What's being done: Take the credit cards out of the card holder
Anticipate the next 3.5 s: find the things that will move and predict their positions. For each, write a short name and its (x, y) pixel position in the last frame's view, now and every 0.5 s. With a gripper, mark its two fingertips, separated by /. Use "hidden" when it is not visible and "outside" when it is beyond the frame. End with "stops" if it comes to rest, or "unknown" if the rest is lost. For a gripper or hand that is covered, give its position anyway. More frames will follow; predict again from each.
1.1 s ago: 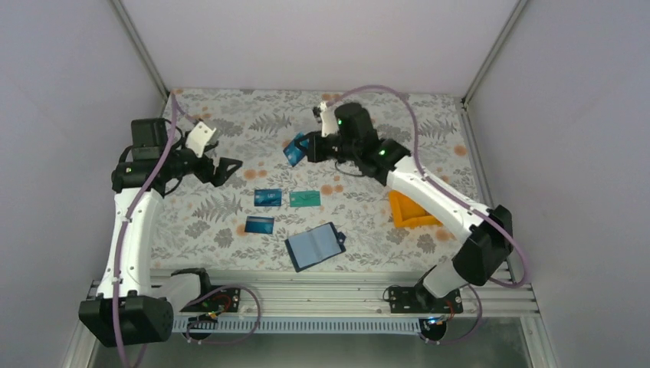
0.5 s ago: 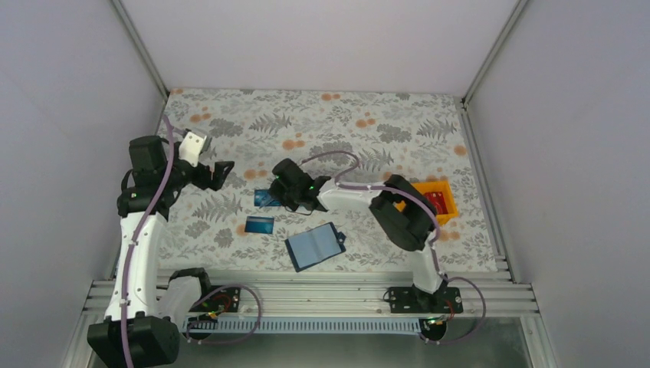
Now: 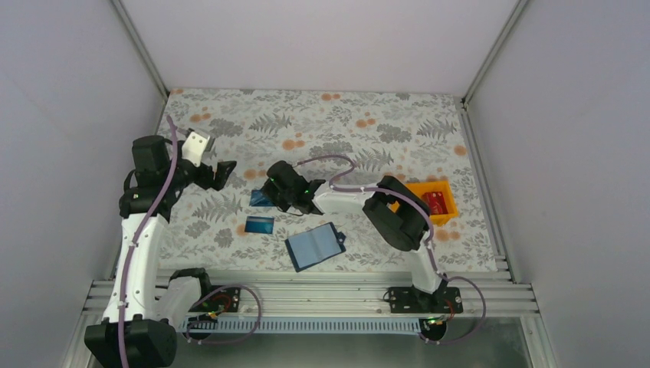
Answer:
robot's left gripper: (205, 146)/(235, 163) (206, 147)/(235, 164) (203, 150)/(232, 165) (192, 142)/(224, 149) (186, 164)/(219, 166) (200, 156)/(232, 160) stops
robot's right gripper: (263, 191)/(264, 191) (256, 188)/(268, 202) (277, 154)/(304, 169) (400, 128)/(428, 135) (421, 157)/(450, 166) (412, 156)/(440, 159) (402, 159)/(431, 157) (402, 158)/(431, 157)

